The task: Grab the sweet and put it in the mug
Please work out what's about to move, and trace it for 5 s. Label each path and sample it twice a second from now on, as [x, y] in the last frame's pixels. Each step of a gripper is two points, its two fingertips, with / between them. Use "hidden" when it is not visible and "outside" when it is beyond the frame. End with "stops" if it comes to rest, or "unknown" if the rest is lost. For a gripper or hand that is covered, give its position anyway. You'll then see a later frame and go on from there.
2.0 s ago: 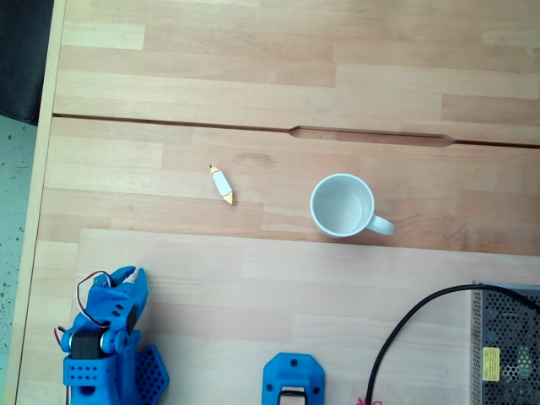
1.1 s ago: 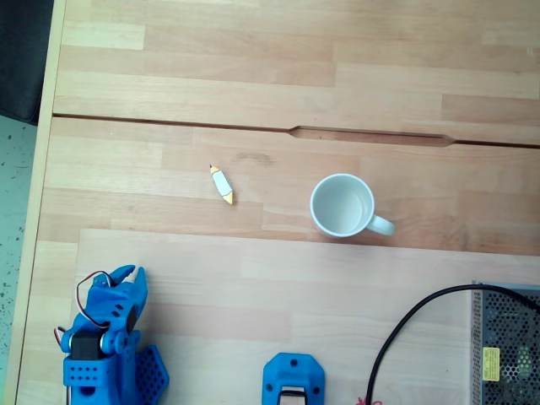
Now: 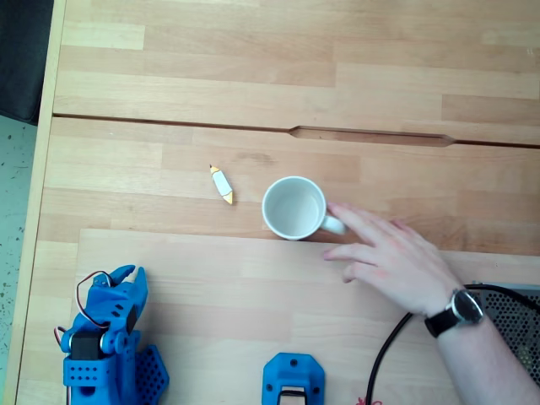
gripper: [141, 267]/[138, 266] [141, 267]/[138, 266] [141, 267]/[138, 266] [140, 267]/[137, 266] [139, 265]/[136, 265] [126, 250]/[123, 249] [142, 233]/[139, 232] [184, 222]/[181, 222] [205, 202]/[202, 201] [213, 178]/[210, 177] [216, 179]/[211, 178]

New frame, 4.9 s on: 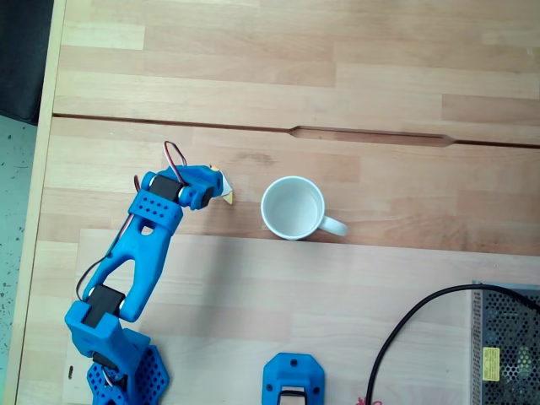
gripper: [216, 178]/[213, 178] [217, 177]/[192, 172] [230, 180]/[210, 177] [239, 172]/[220, 168] [241, 171]/[224, 168] [232, 169]/[229, 169] [212, 154]/[210, 153] [212, 159]/[192, 152] [212, 159]/[174, 149] [232, 162]/[194, 150] [226, 187]/[189, 175]

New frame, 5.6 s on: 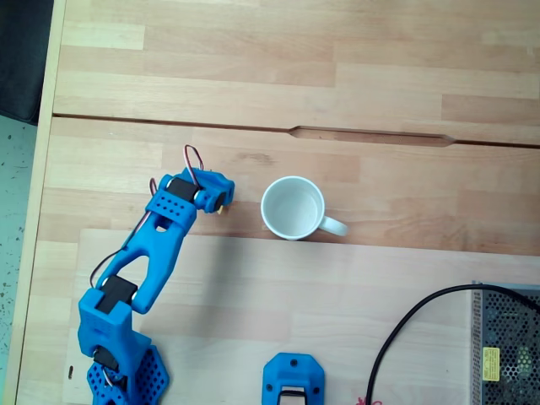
white and gold wrapped sweet: [221, 193] [219, 192] [217, 134] [285, 202] [290, 215] [286, 213] [293, 214] stops
gripper: [227, 185]/[205, 178] [227, 185]/[221, 183] [228, 124]/[222, 121] [323, 208]/[319, 201] [302, 209]/[297, 202] [297, 213]/[290, 202] [292, 213]/[281, 197] [211, 214]/[209, 212] [147, 239]/[144, 238] [133, 253]/[130, 251] [131, 248]/[129, 246]

